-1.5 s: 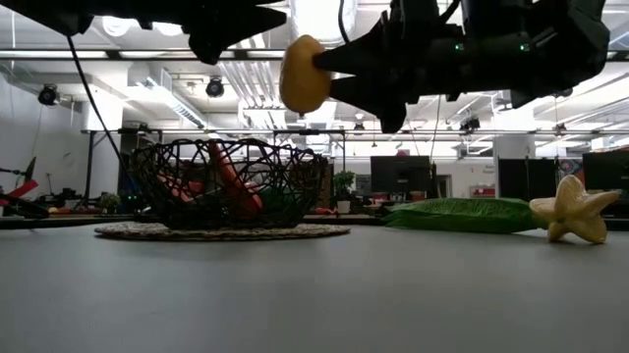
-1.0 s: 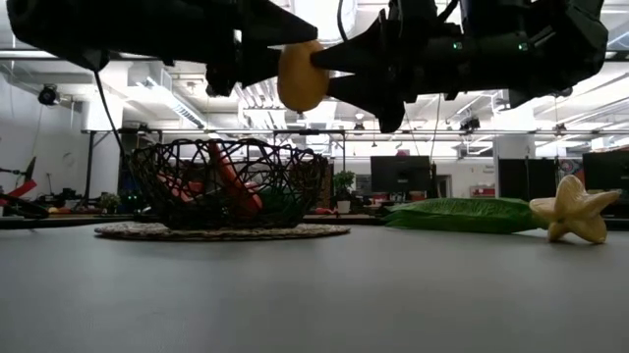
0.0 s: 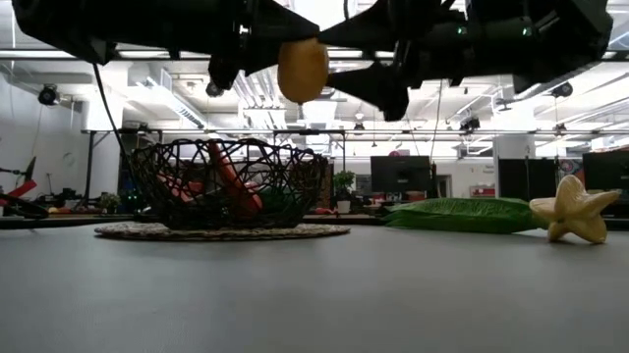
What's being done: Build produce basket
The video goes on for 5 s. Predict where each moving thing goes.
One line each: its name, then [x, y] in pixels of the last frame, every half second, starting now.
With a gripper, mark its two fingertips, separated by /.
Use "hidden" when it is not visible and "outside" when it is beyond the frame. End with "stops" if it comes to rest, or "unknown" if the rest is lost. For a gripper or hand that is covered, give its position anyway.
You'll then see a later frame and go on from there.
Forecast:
yellow potato: [303, 68] [293, 101] [284, 135] [280, 155] [281, 167] [281, 180] [283, 193] stops
robot's left gripper: [304, 45]/[311, 32] [279, 49]/[289, 41] [275, 109]/[286, 105] [279, 156]/[291, 153] [280, 157]/[292, 152] [279, 157]/[294, 152] [276, 144]/[298, 134] [282, 37]/[290, 6] outside outside outside
robot's right gripper: [318, 39]/[322, 78] [369, 27]/[373, 57] [380, 52]/[388, 69] [381, 56]/[389, 73] [381, 56]/[389, 73] [382, 58]/[390, 75] [383, 61]/[391, 77] [384, 67]/[394, 88] [380, 70]/[395, 95] [407, 126]/[430, 133] [436, 201]/[461, 195]

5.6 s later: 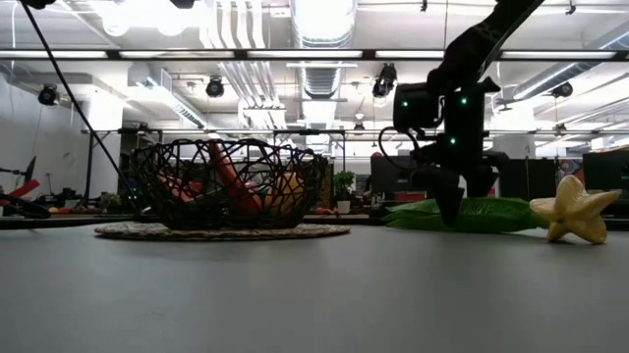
corn in green husk: [466, 215] [458, 187] [449, 160] [421, 98] [398, 32] [391, 22] [377, 25] [366, 25] [355, 25] [332, 28] [256, 47]
robot's right gripper: [447, 226]/[469, 216] [452, 223]/[464, 217] [446, 202]/[456, 199] [401, 84]/[406, 89] outside outside outside outside outside outside/[357, 5] outside/[364, 20]

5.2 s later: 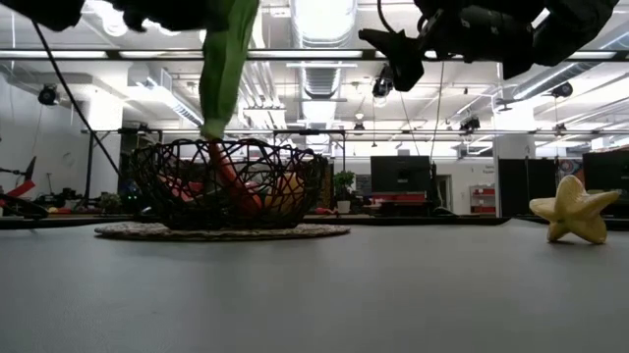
corn in green husk: [226, 54] [210, 100] [208, 113] [206, 117] [203, 118] [214, 142] [229, 172] stops
robot's left gripper: [223, 21]/[224, 21] [205, 73]/[205, 73] [203, 89]/[205, 88] [190, 96]/[201, 95] [184, 85]/[199, 84] [179, 76]/[194, 72] [199, 47]/[209, 38] outside outside [51, 105]/[49, 82] outside
robot's right gripper: outside/[361, 29] outside/[359, 39] outside/[359, 40] [377, 1]/[359, 44] [377, 1]/[359, 44] [377, 8]/[360, 50] stops

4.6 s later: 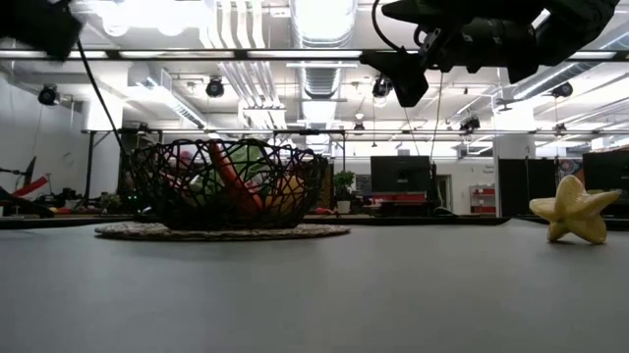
bunch of red grapes: hidden hidden hidden hidden hidden hidden [255, 78] [263, 110] [265, 146] [272, 169] [280, 176]
robot's left gripper: outside outside outside outside outside outside outside [254, 82]/[255, 82] [262, 117]/[263, 118] [256, 126]/[262, 128] [258, 95]/[267, 97]
robot's right gripper: [381, 11]/[362, 52] [381, 12]/[362, 52] [381, 14]/[362, 54] [381, 17]/[362, 56] [381, 16]/[362, 56] [381, 17]/[363, 56] [381, 17]/[363, 56] [381, 17]/[363, 56] [381, 17]/[363, 56] [381, 17]/[363, 56] [385, 28]/[370, 74]

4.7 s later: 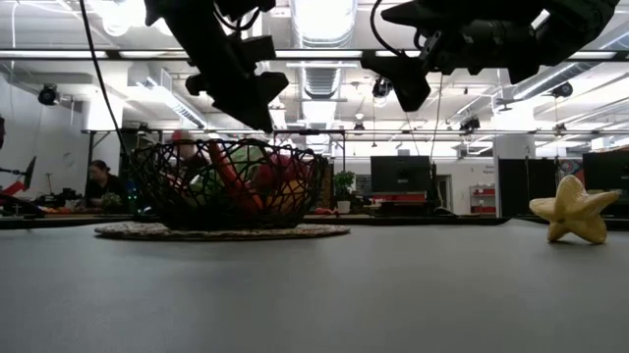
yellow star fruit: [573, 210] [573, 210] [573, 210] [573, 210] [573, 210] [571, 210] [544, 203] [446, 164] [348, 125] [269, 101] [260, 131]
robot's left gripper: [255, 124]/[264, 127] [273, 55]/[279, 55] outside outside outside outside outside outside outside stops
robot's right gripper: [381, 16]/[363, 57] [384, 21]/[371, 72] [439, 106]/[452, 137] [596, 119]/[556, 135] [584, 167]/[550, 170] [584, 183]/[566, 183] [559, 179]/[558, 179] [409, 56]/[409, 56] [301, 25]/[301, 25] [286, 99]/[286, 99] [278, 128]/[278, 128]

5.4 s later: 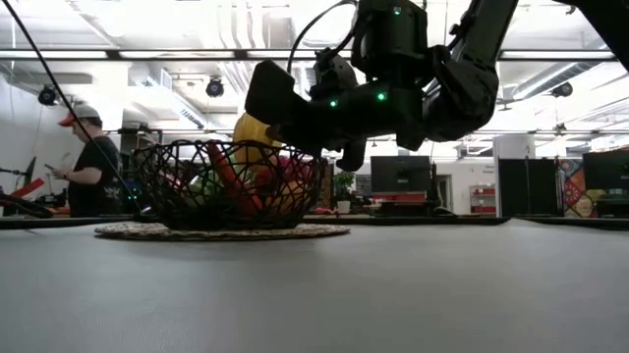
yellow star fruit: [257, 143] [257, 146] [258, 155] stops
robot's left gripper: outside outside outside outside outside [156, 15]/[148, 16] [141, 27]/[141, 27] [146, 79]/[145, 79] [148, 97]/[147, 97] [148, 110]/[148, 110] [148, 120]/[148, 120]
robot's right gripper: [273, 138]/[273, 138] [271, 137]/[274, 139] [265, 131]/[280, 140] [258, 90]/[275, 102] outside [437, 34]/[437, 34] [479, 31]/[479, 31] outside stops

